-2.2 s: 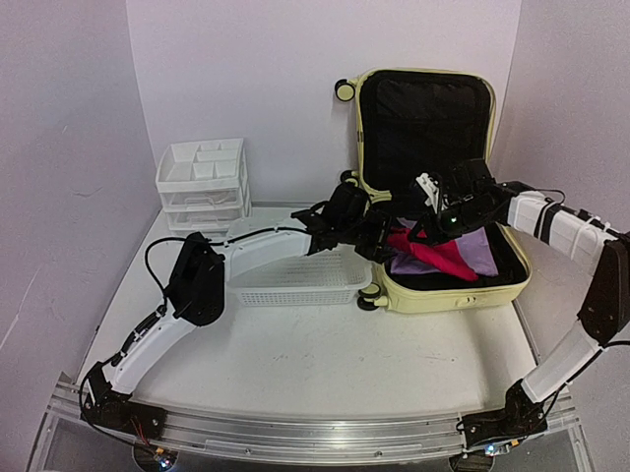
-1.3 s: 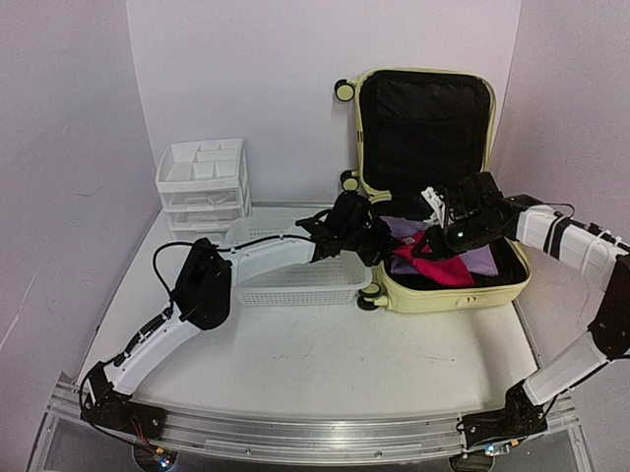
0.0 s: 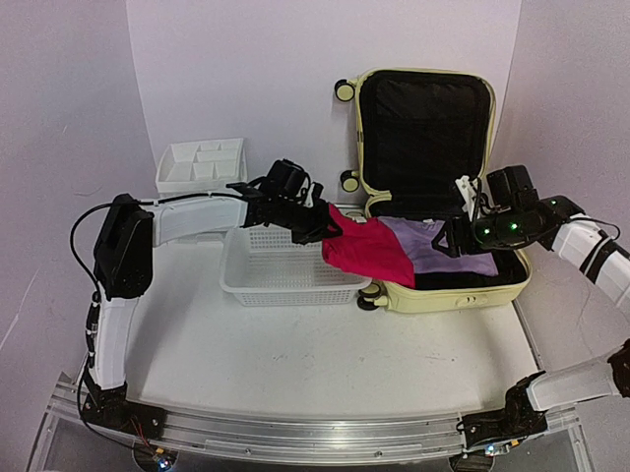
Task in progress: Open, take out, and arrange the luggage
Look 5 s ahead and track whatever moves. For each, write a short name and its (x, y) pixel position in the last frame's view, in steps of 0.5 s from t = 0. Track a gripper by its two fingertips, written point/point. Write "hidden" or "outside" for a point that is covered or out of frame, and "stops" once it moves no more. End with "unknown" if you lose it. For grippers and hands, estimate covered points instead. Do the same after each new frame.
red folded shirt: (368, 248) (330, 253) (301, 263) (293, 263) stops
robot's left gripper: (338, 234)/(340, 233) (300, 244)/(302, 244) (275, 259)/(277, 259) (247, 251)/(263, 253) (206, 203)/(237, 211) (206, 207)/(237, 215) (207, 212)/(244, 216) (203, 225)/(238, 231) (190, 219)/(225, 223) stops
robot's right gripper: (434, 244)/(455, 242) (434, 249)/(455, 247) (435, 251)/(455, 250) (431, 254)/(452, 252) (428, 263)/(459, 255) (407, 267)/(433, 258) (408, 270)/(432, 251) (407, 273)/(418, 245) (403, 279)/(405, 253) (396, 280)/(397, 261) (397, 266)/(398, 262)

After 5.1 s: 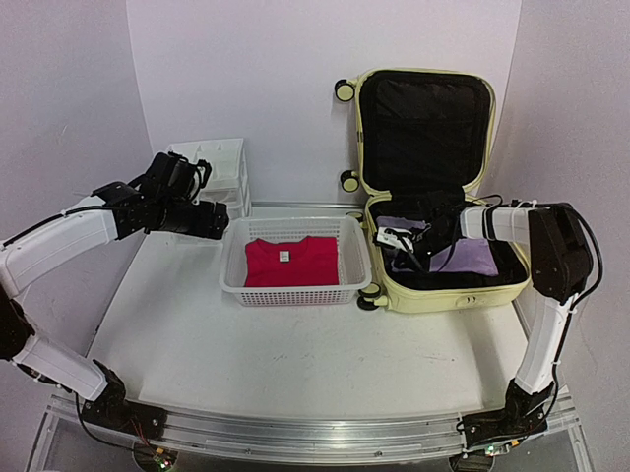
robot's left gripper: (191, 217)/(226, 222) (193, 219)/(229, 225) (194, 219)/(229, 224) (196, 221)/(231, 226) (197, 222)/(232, 228) (199, 220)/(234, 227) stops
robot's right gripper: (397, 266)/(398, 262) (411, 258)/(411, 257) (428, 252)/(428, 252) (448, 250)/(448, 250) (438, 240)/(459, 254) (419, 205)/(445, 216) (399, 226)/(424, 230) (392, 228)/(416, 226) (393, 241)/(414, 230) (399, 248)/(415, 233) (400, 247)/(414, 233)

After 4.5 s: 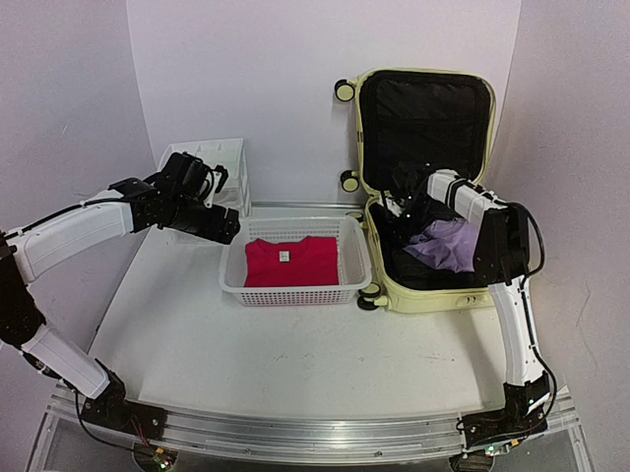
purple folded shirt: (448, 245) (448, 245) (448, 245) (448, 245) (450, 245) (452, 243) (448, 240) (413, 235) (363, 230) (331, 246) (301, 263)
robot's left gripper: (203, 220)/(237, 229) (203, 220)/(237, 229) (202, 219)/(236, 228) (200, 222)/(234, 232) (200, 222)/(234, 232) (201, 223)/(235, 232) (202, 223)/(235, 232) (201, 221)/(235, 231) (193, 214)/(229, 221) (171, 226)/(207, 227) (159, 234)/(194, 235)
robot's right gripper: (399, 248)/(415, 233) (400, 247)/(414, 233) (401, 247)/(410, 236) (402, 247)/(409, 238) (407, 239)/(407, 239) (420, 223)/(420, 223) (408, 223)/(408, 223) (390, 200)/(391, 200) (326, 200)/(326, 201) (277, 237)/(277, 238) (257, 249)/(258, 249)

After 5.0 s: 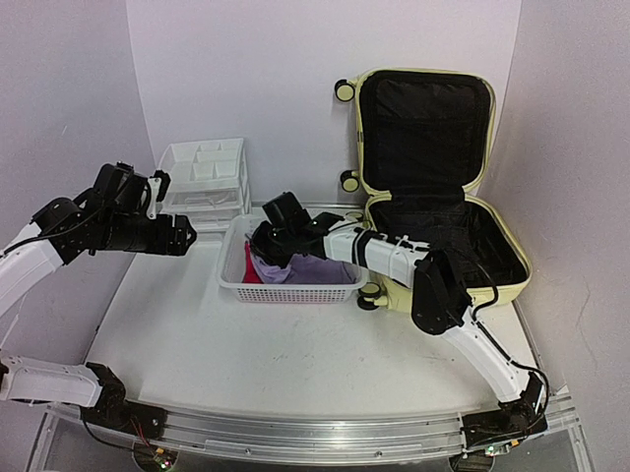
robot's left gripper: (158, 235)/(194, 237) (162, 243)/(197, 244) (187, 255)/(220, 258) (207, 255)/(229, 253) (205, 220)/(217, 212) (233, 235)/(248, 224) (252, 241)/(265, 233) (254, 235)/(255, 235) (251, 234)/(252, 233) stops
robot's right gripper: (253, 250)/(257, 253) (234, 234)/(265, 245) (250, 226)/(277, 239) (236, 252)/(259, 261) (230, 245)/(247, 250) (235, 253)/(246, 254) (235, 249)/(244, 250) (241, 252)/(262, 254) (269, 250)/(290, 252) (261, 268)/(281, 274) (244, 277)/(266, 281)

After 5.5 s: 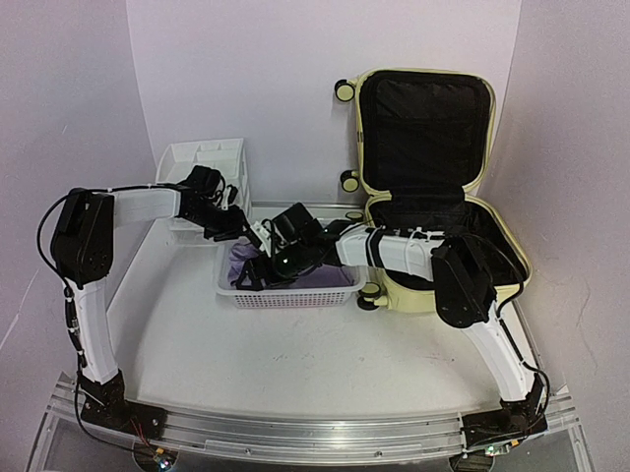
robot's left gripper: (239, 236)/(251, 232) (224, 208)/(241, 204) (224, 215)/(240, 212) (234, 223)/(246, 221) (245, 230)/(261, 236) (249, 249)/(265, 261) (237, 240)/(246, 248) (228, 232)/(243, 247) (226, 180)/(259, 193) (226, 213)/(255, 217) (231, 200)/(260, 202)
robot's right gripper: (238, 288)/(260, 284) (236, 282)/(262, 281) (231, 285)/(251, 286) (229, 290)/(250, 295) (268, 243)/(295, 249) (342, 239)/(375, 234) (348, 247)/(382, 240) (352, 250)/(388, 241) (394, 238)/(431, 230) (412, 260)/(441, 247) (401, 254)/(430, 250)

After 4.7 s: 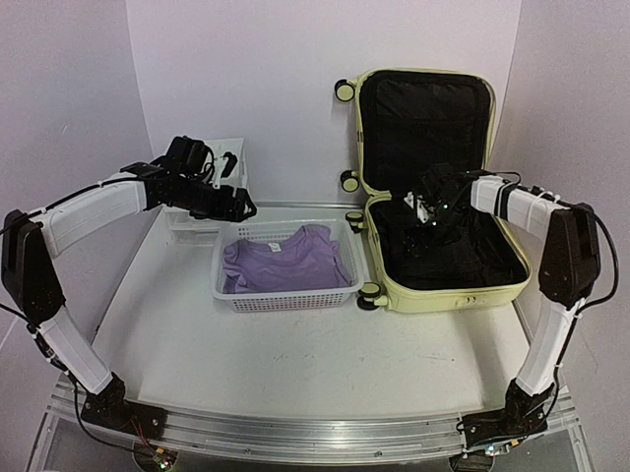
black folded jeans: (439, 251) (439, 251) (439, 251) (440, 251) (444, 249) (448, 247) (454, 240) (410, 231) (379, 235) (346, 242) (312, 253)
robot's left gripper: (226, 211)/(255, 212) (231, 205)/(260, 207) (228, 204)/(257, 209) (224, 207)/(254, 213) (224, 208)/(253, 214) (223, 211)/(253, 217) (221, 214)/(252, 218) (183, 263)/(213, 255) (200, 271)/(213, 265) (213, 276)/(218, 273) (216, 275)/(219, 273)
robot's right gripper: (406, 256)/(435, 245) (399, 257)/(423, 254) (391, 264)/(417, 257) (392, 266)/(415, 259) (401, 261)/(406, 260) (409, 244)/(413, 245) (423, 228)/(426, 229) (401, 207)/(403, 209) (348, 213)/(351, 215) (315, 230)/(318, 231) (265, 254)/(268, 255)

